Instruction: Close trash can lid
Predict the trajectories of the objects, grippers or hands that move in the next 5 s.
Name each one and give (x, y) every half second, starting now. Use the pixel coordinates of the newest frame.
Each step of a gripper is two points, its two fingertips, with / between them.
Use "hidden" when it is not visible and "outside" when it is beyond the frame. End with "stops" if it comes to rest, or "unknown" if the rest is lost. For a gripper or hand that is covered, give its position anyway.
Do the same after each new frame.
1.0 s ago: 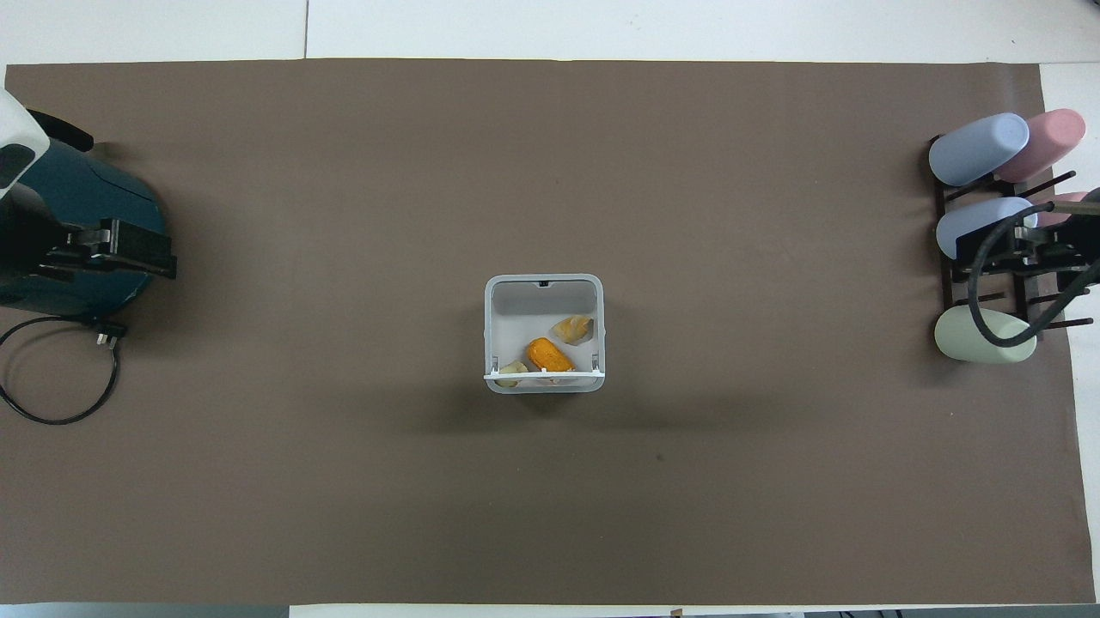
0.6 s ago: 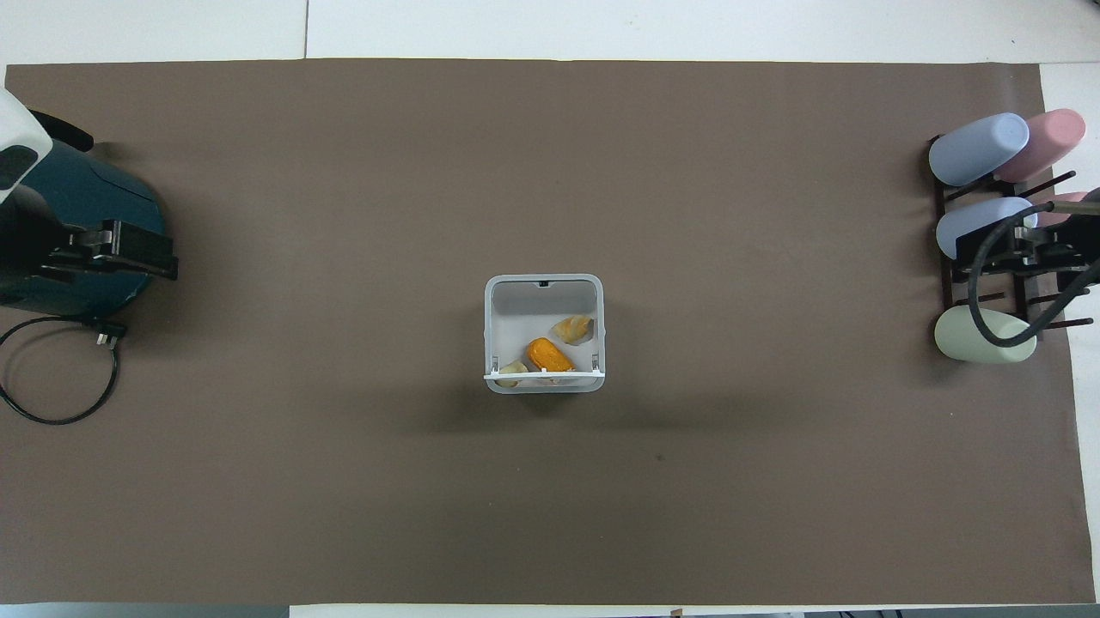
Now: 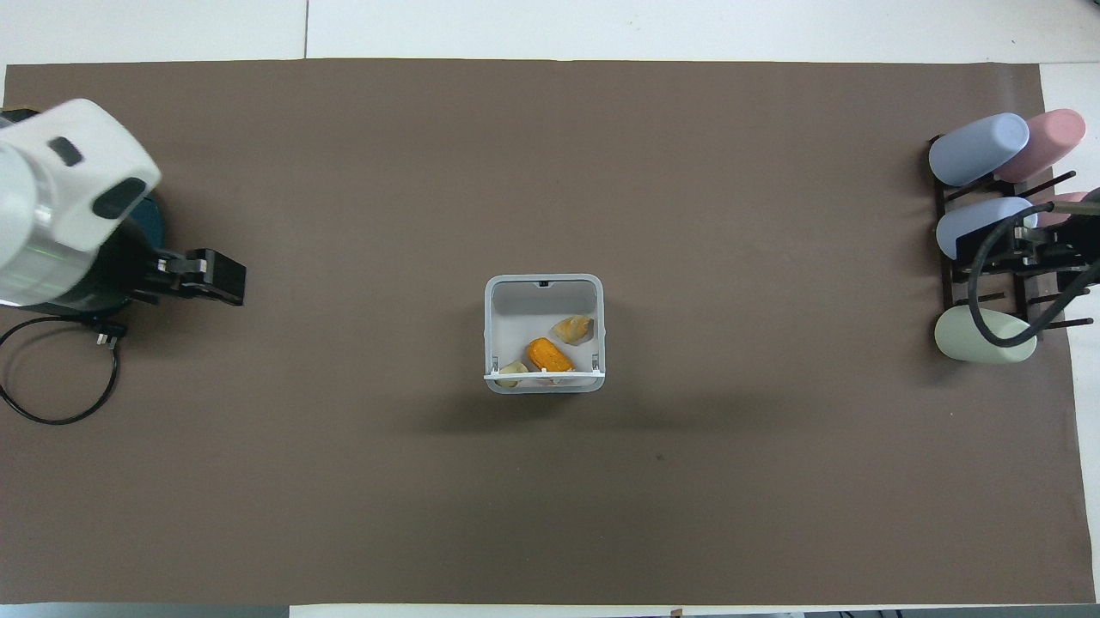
white trash can lid: (545, 379) (545, 379) (545, 379) (545, 375) (545, 357) (545, 351) (545, 335) stops
robot's left gripper: (261, 302)/(189, 301) (457, 431)/(456, 431) (526, 428)/(525, 428) (536, 389)/(535, 389) (524, 340)/(523, 340) (534, 324)/(533, 324) (532, 300)/(531, 300) (524, 287)/(524, 287) stops

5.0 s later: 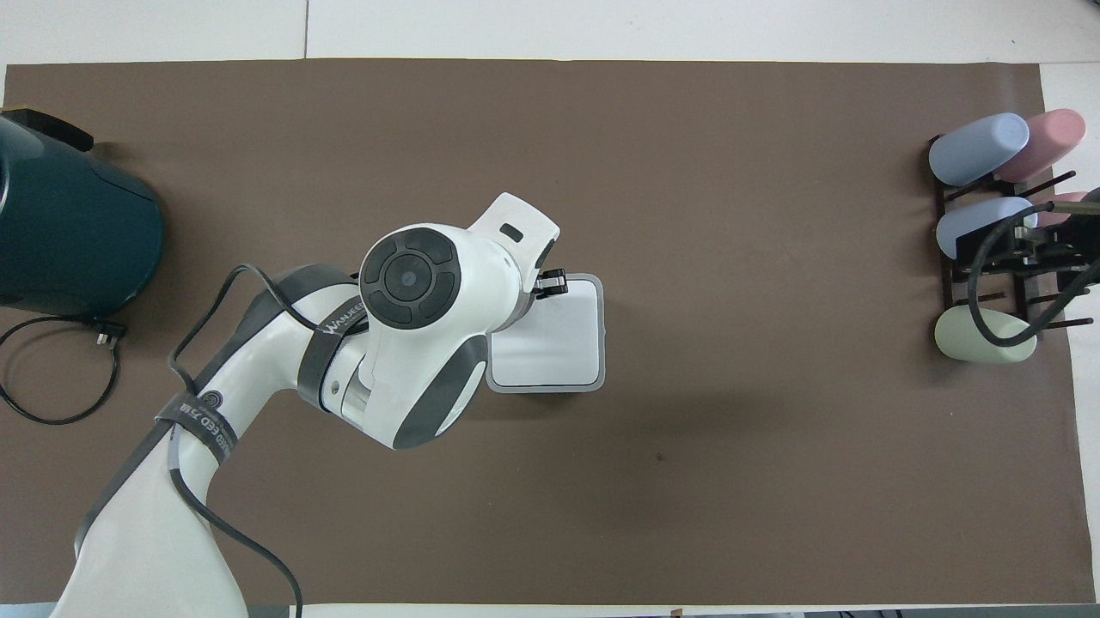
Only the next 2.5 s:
robot's left gripper: (527, 287)/(526, 287) (452, 272)/(448, 273) (258, 267)/(186, 271) (148, 284)/(51, 286) (153, 301)/(57, 303) (158, 297)/(61, 296)

